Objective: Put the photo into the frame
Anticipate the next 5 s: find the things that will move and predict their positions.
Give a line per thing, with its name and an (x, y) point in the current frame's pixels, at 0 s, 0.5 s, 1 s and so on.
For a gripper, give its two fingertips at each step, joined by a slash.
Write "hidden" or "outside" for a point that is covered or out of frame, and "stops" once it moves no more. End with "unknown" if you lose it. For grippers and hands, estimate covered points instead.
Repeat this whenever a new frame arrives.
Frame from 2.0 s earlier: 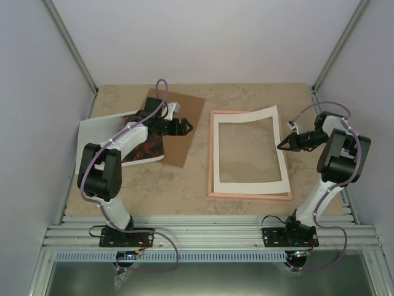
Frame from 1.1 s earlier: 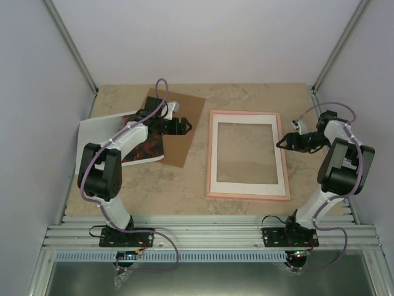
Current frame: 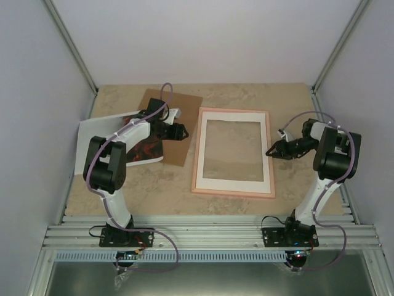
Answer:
photo print with white back: (119, 140) (119, 140) (119, 140) (119, 139) (119, 138) (120, 137) (188, 111) (213, 133) (217, 133) (216, 162) (210, 182)
robot's left gripper: (177, 135)/(188, 136) (163, 138)/(176, 142) (149, 150)/(162, 159) (150, 149)/(164, 158) (152, 150)/(163, 158) (154, 149)/(154, 149) (172, 123)/(172, 123) (181, 126)/(181, 126) (153, 66)/(173, 74) (108, 5)/outside (92, 7)/outside
robot's right gripper: (267, 154)/(272, 156) (269, 130)/(276, 130) (260, 124)/(266, 123) (260, 125)/(266, 124) (260, 125)/(266, 124) (260, 121)/(267, 120) (257, 120)/(264, 106) (239, 130)/(239, 112) (249, 125)/(249, 125) (243, 158)/(243, 157) (232, 173)/(232, 173)

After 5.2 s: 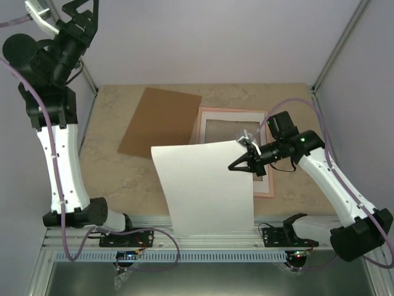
photo print with white back: (207, 187) (229, 177) (238, 164) (237, 154) (235, 154) (233, 153) (232, 149) (231, 150) stops
robot's left gripper: (89, 12)/outside (92, 15)/outside (91, 15)/outside (97, 36)/(105, 19) (104, 52)/(114, 36) (107, 55)/(118, 39) (113, 54)/(125, 40) (114, 55)/(126, 41) (117, 58)/(130, 44) (122, 62)/(134, 48) (122, 63)/(135, 50)
robot's right gripper: (229, 167)/(229, 167) (246, 152)/(246, 152) (258, 137)/(258, 137) (255, 130)/(255, 130) (254, 129)/(254, 129) (255, 131)/(255, 131) (252, 128)/(252, 128) (250, 129)/(250, 129) stops

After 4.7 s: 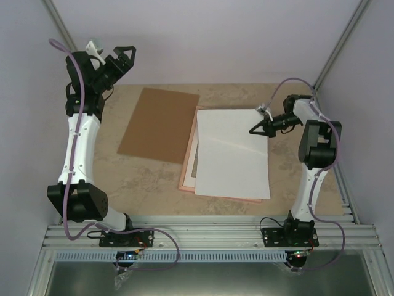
pink wooden picture frame: (225, 153) (225, 153) (225, 153) (225, 153) (225, 153) (225, 153) (225, 153) (225, 153) (234, 150) (243, 147) (244, 147)
photo print with white back: (232, 154) (228, 149) (225, 147) (225, 149) (225, 151) (225, 153) (225, 153) (225, 153) (234, 150) (243, 147) (244, 147)
robot's left gripper: (122, 62)/(134, 49) (123, 63)/(136, 50) (123, 64)/(136, 50) (124, 65)/(137, 51) (125, 67)/(138, 53) (124, 73)/(139, 61) (129, 92)/(147, 84) (151, 134)/(170, 138) (169, 148)/(181, 154) (199, 155)/(207, 164) (171, 114)/(187, 123)
robot's right gripper: (250, 132)/(250, 132) (247, 128)/(247, 127) (246, 125)/(246, 125) (245, 129)/(245, 129) (244, 136)/(247, 132) (253, 130)/(262, 123) (254, 125)/(259, 121) (250, 134)/(255, 131) (263, 131)/(268, 129) (262, 117)/(273, 111) (255, 88)/(270, 79)

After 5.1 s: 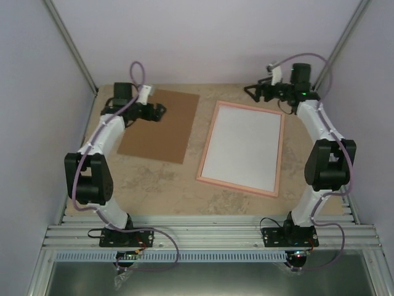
pink wooden picture frame: (244, 147) (244, 147) (244, 147) (244, 147) (248, 148) (251, 149) stops
photo print with white back: (244, 147) (244, 147) (244, 147) (244, 147) (248, 148) (251, 149) stops
brown backing board: (161, 125) (161, 125) (165, 126) (169, 127) (169, 127) (169, 127) (171, 127) (180, 129) (190, 131) (198, 130) (199, 106)
robot's left gripper: (148, 106)/(167, 110) (121, 119)/(137, 114) (124, 129)/(139, 125) (136, 139)/(149, 136) (135, 138)/(149, 134) (128, 137)/(144, 133) (136, 137)/(150, 134) (137, 137)/(150, 135) (155, 138)/(166, 138) (164, 138)/(175, 137) (164, 138)/(175, 137)
robot's right gripper: (244, 89)/(258, 82) (190, 119)/(203, 119) (186, 128)/(201, 132) (185, 127)/(198, 132) (181, 125)/(195, 129) (194, 133)/(211, 134) (186, 131)/(201, 131) (189, 123)/(200, 127) (208, 119)/(216, 123) (223, 132)/(234, 137) (222, 132)/(227, 136)

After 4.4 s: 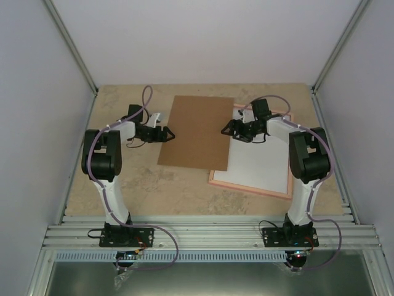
brown backing board: (198, 133) (198, 109) (199, 85) (198, 70) (196, 108) (188, 140) (191, 146) (192, 143) (202, 138) (220, 133) (236, 132)
robot's left gripper: (164, 138)/(175, 137) (164, 138)/(175, 137) (154, 127)/(168, 123) (121, 82)/(134, 75) (102, 82)/(112, 75) (146, 117)/(151, 113) (162, 130)/(164, 126) (166, 123)/(166, 123) (172, 120)/(172, 119) (186, 108)/(186, 108) (209, 120)/(209, 120)
robot's right gripper: (222, 132)/(233, 137) (221, 132)/(228, 136) (217, 104)/(218, 105) (216, 81)/(216, 80) (222, 121)/(223, 120) (224, 149)/(224, 149) (226, 155)/(226, 154) (234, 156)/(233, 149) (251, 160)/(252, 142) (262, 138)/(278, 117) (288, 136)/(304, 137)

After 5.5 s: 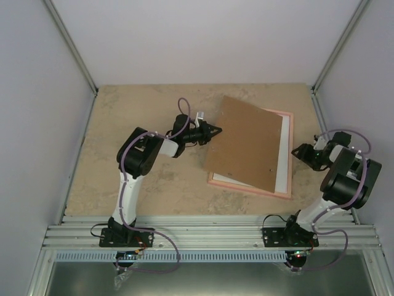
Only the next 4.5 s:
pink wooden picture frame: (254, 149) (257, 149) (256, 149) (232, 147) (215, 146) (220, 146) (218, 146) (217, 146) (215, 146) (213, 146)
photo print with white back: (254, 149) (257, 149) (256, 149) (232, 147) (215, 146) (220, 146) (218, 146) (217, 146) hidden hidden
brown backing board: (246, 144) (251, 145) (251, 146) (228, 144) (211, 143) (217, 144) (216, 144) (216, 145) stops
robot's left gripper: (221, 130)/(221, 130) (229, 134)/(232, 131) (214, 129)/(231, 128) (163, 132)/(177, 130) (152, 137)/(166, 137) (168, 138)/(182, 143) (170, 137)/(184, 143) (167, 139)/(180, 143) (173, 141)/(185, 146) (160, 138)/(177, 141)
robot's right gripper: (293, 152)/(302, 158) (291, 150)/(297, 155) (291, 144)/(298, 149) (261, 139)/(267, 144) (255, 140)/(261, 144) (251, 143)/(257, 146) (251, 144)/(257, 147) (251, 145)/(257, 148) (247, 145)/(252, 148) (248, 141)/(254, 143)

